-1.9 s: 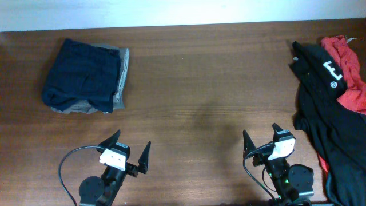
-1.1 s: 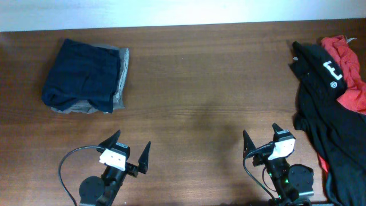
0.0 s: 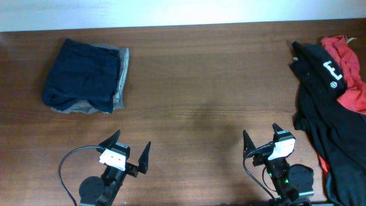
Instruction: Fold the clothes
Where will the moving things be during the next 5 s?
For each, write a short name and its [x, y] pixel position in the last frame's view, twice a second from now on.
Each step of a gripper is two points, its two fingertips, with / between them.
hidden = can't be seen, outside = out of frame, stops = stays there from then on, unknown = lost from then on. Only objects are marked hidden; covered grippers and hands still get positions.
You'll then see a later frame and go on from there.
robot's left gripper: [120, 131]/[148, 141] [120, 131]/[148, 141] [120, 131]/[148, 141] [120, 131]/[148, 141] [120, 131]/[148, 141] [120, 131]/[148, 141] [120, 131]/[148, 141] [120, 131]/[148, 141] [119, 130]/[148, 140] [131, 132]/[156, 147] [124, 90]/[153, 98]
robot's right gripper: [245, 131]/[273, 125] [245, 131]/[273, 125] [245, 131]/[273, 125] [245, 131]/[273, 124] [245, 131]/[273, 125] [245, 131]/[273, 125] [245, 131]/[273, 125] [245, 131]/[273, 125] [244, 132]/[271, 125] [235, 138]/[258, 121] [248, 101]/[278, 99]

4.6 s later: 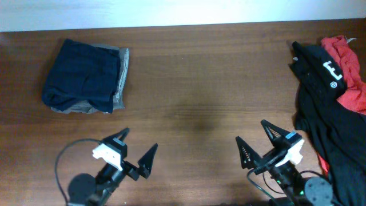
black T-shirt: [327, 119] [327, 119] [327, 119] [327, 119] [325, 109] [242, 108] [237, 114] [234, 116] [231, 116] [215, 115] [199, 111]
robot's left gripper: [128, 129]/[154, 143] [126, 82]/[155, 89] [131, 82]/[159, 88] [131, 83]/[159, 89] [131, 83]/[159, 89] [99, 81]/[135, 90] [108, 97]/[139, 102] [162, 112]/[181, 122] [196, 94]/[196, 94] [146, 92]/[147, 92] [145, 92]/[145, 92]
robot's right gripper: [238, 137]/[262, 121] [245, 94]/[275, 93] [292, 44]/[315, 55] [305, 55]/[319, 64] [315, 36]/[316, 36] [206, 59]/[206, 59] [202, 62]/[222, 56] [263, 77]/[285, 81] [265, 78]/[287, 83] [259, 114]/[278, 121] [252, 118]/[252, 118]

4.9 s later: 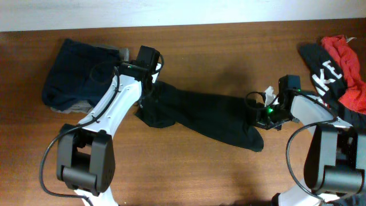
black T-shirt: [199, 113] [200, 101] [202, 89] [201, 83] [200, 82] [200, 86] [200, 89] [208, 94] [209, 123] [218, 125] [218, 113]
robot's left gripper: [145, 92]/[148, 93] [132, 89]/[132, 89] [143, 54]/[150, 57] [154, 89]/[174, 98] [174, 111]/[176, 113] [146, 93]/[146, 93] [146, 93]/[146, 93] [142, 98]/[142, 98] [110, 111]/[110, 111] [119, 88]/[119, 88] [164, 36]/[181, 46]
robot's right gripper: [250, 123]/[250, 123] [291, 99]/[291, 99] [284, 78]/[287, 79] [280, 92]/[302, 104] [277, 97]/[298, 109] [271, 106]/[291, 117] [238, 124]/[253, 133] [255, 122]/[255, 122] [323, 93]/[323, 94] [330, 83]/[330, 83] [280, 48]/[294, 55]

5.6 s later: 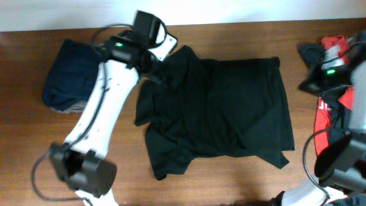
black T-shirt: [217, 112] [217, 112] [211, 103] [208, 101] [214, 105] [214, 105] [213, 106] [207, 110] [199, 114] [194, 109] [192, 107]
robot's left gripper: [153, 66]/[161, 70] [174, 89]/[174, 89] [149, 64]/[149, 64] [147, 70]/[147, 70] [140, 70]/[146, 72] [122, 93]/[135, 95] [149, 135]/[161, 135] [134, 151]/[134, 151] [120, 148]/[120, 148] stops
robot's right gripper: [298, 87]/[300, 88] [268, 106]/[268, 106] [274, 103]/[274, 103] [283, 104]/[283, 104] [301, 89]/[309, 94] [308, 84]/[322, 93] [277, 100]/[293, 107] [279, 112]/[294, 122] [264, 132]/[272, 137] [275, 111]/[275, 111] [270, 115]/[282, 126]

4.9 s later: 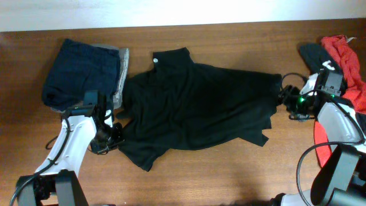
robot's left gripper: [118, 147]/[118, 147] [118, 146]/[118, 146] [118, 145]/[118, 145] [115, 144]/[116, 143] [118, 141]/[128, 139] [140, 139]/[150, 139] [154, 140]/[167, 146] [159, 143]/[168, 149] [132, 160]/[149, 160] [134, 164]/[147, 158] [134, 130]/[134, 130]
robot's right gripper: [275, 97]/[287, 107] [251, 140]/[259, 144] [267, 110]/[267, 111] [270, 96]/[271, 96] [264, 107]/[276, 113] [259, 119]/[260, 119] [267, 105]/[268, 105] [267, 105]/[268, 105] [267, 106]/[267, 106] [267, 107]/[267, 107] [279, 103]/[280, 104]

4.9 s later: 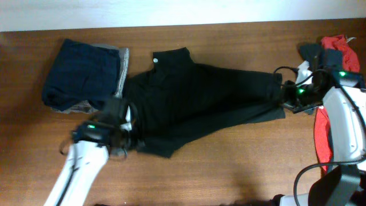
black T-shirt: [193, 101] [197, 101] [195, 106] [194, 108] [194, 108] [188, 109] [172, 113] [200, 70] [238, 16] [236, 31] [224, 63]
robot's left gripper: [139, 144]/[139, 144] [114, 121]/[114, 121] [112, 121]/[112, 121] [112, 121]/[112, 121] [112, 121]/[112, 121] [112, 120]/[112, 120] [69, 81]/[69, 81] [70, 54]/[70, 54] outside [143, 55]/[144, 55] [144, 79]/[151, 80]
robot's right gripper: [278, 102]/[278, 103] [271, 127]/[274, 128] [256, 140]/[269, 146] [243, 138]/[256, 145] [244, 140]/[256, 146] [254, 137]/[255, 137] [336, 75]/[336, 75] [348, 54]/[349, 54] outside [298, 50]/[298, 50] [286, 85]/[302, 88]

